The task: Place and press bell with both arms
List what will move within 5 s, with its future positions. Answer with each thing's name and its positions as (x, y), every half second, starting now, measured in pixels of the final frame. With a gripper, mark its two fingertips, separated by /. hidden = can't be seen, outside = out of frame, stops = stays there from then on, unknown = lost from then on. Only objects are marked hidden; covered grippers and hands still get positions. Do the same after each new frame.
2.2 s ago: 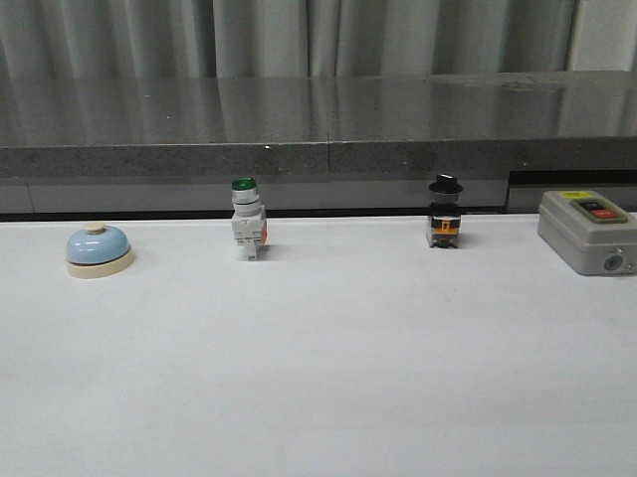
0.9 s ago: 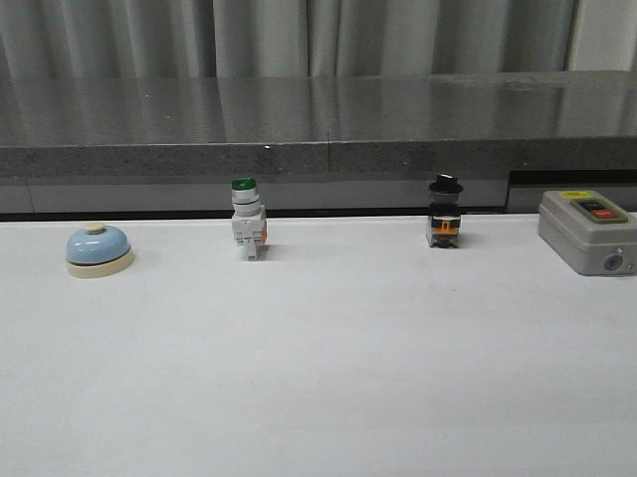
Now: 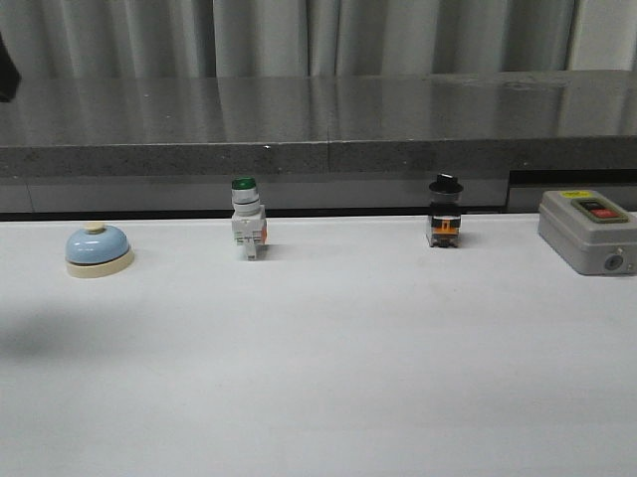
blue bell with cream base: (99, 250) (99, 250) (99, 250) (99, 250) (99, 250) (105, 218) (119, 136) (227, 150) (269, 195) (265, 261) (262, 304)
robot's left gripper: outside (22, 180)/(95, 176) (58, 228)/(124, 224) (68, 256)/(132, 255) (77, 261)/(131, 260) (78, 237)/(121, 238) (101, 141)/(146, 142) (214, 129)/(260, 133) (246, 209)/(294, 220) (237, 301)/(284, 316) (236, 307)/(293, 322)

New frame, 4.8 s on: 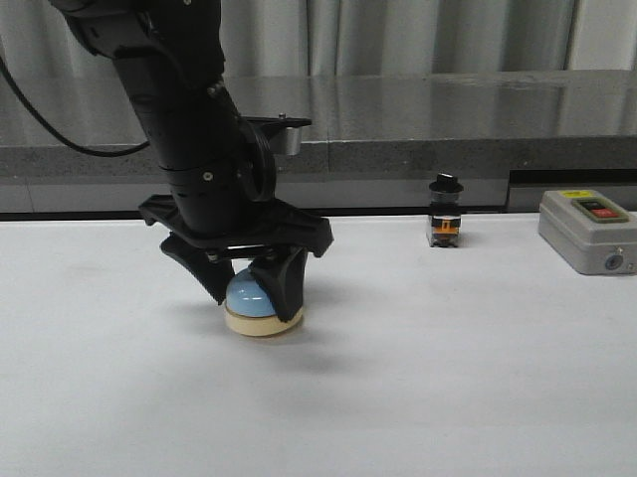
robot's left gripper: (239, 307)/(291, 321) (240, 275)/(297, 288) (258, 156)/(272, 157) (183, 80)/(183, 80) outside outside outside outside outside outside outside

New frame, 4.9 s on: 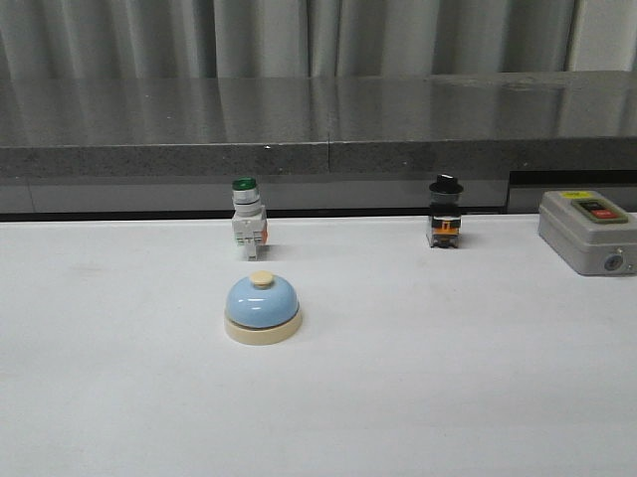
robot's right gripper: outside outside outside outside outside outside (616, 118)/(616, 118) (376, 173)/(376, 173) (288, 224)/(288, 224) (264, 259)/(264, 259) (268, 275)/(268, 275)

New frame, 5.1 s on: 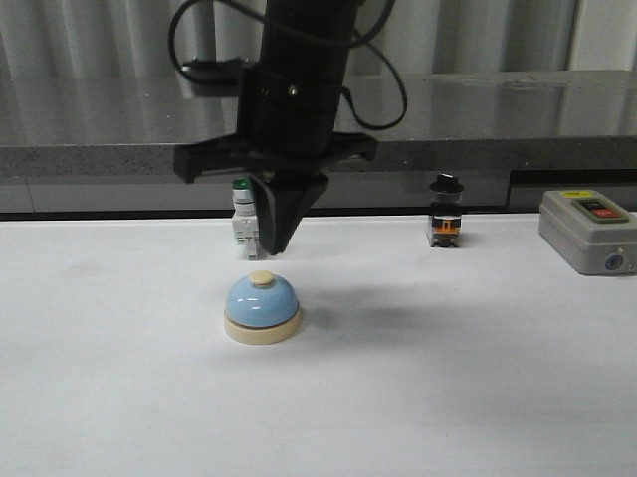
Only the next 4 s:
robot's right gripper: (272, 252)/(272, 252) (384, 176)/(384, 176) (545, 178)/(545, 178) outside outside outside outside outside outside

